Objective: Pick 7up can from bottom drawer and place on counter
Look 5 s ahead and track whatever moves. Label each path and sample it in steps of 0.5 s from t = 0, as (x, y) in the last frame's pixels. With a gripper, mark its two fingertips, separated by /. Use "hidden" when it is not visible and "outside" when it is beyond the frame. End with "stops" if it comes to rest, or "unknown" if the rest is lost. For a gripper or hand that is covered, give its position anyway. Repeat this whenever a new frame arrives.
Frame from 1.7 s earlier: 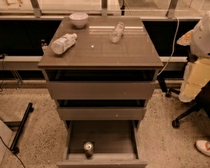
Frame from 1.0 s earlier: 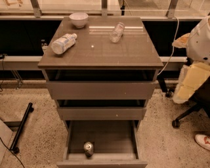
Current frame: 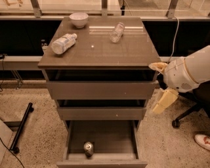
robot gripper: (154, 113)/(149, 66) (147, 115)/(147, 68) (137, 119)/(140, 76) (124, 125)/(130, 86) (117, 128)/(127, 92) (113, 130)/(126, 96) (110, 132)/(125, 99) (103, 139)/(118, 109) (98, 145)/(112, 117) (97, 147)/(111, 119) (94, 151)/(109, 125)

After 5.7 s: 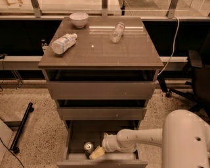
7up can: (89, 149) (89, 149) (89, 149) (88, 149) (88, 148) (89, 147) (93, 144) (99, 139) (107, 132) (113, 123) (112, 109)
robot gripper: (91, 157)/(105, 134) (87, 160)/(102, 137) (86, 158)/(100, 137) (84, 155)/(96, 139) (82, 152)/(93, 140) (83, 149)/(90, 141) (88, 145)/(92, 137) (94, 140)/(99, 131) (102, 134)/(107, 123) (108, 126)/(112, 114) (107, 114)/(109, 100)

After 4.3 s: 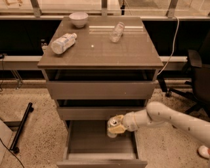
7up can: (113, 128) (112, 114) (112, 100) (110, 84) (106, 60) (106, 55) (105, 50) (108, 45) (114, 42) (117, 43) (120, 45)
robot gripper: (108, 130)/(112, 118) (107, 118)/(110, 105) (107, 106)/(108, 91) (106, 91)/(105, 74) (103, 68)/(101, 50) (104, 63)/(100, 45) (102, 57)/(99, 39) (104, 51)/(103, 34) (109, 45)/(111, 30) (112, 45)/(115, 32) (115, 45)/(119, 34)

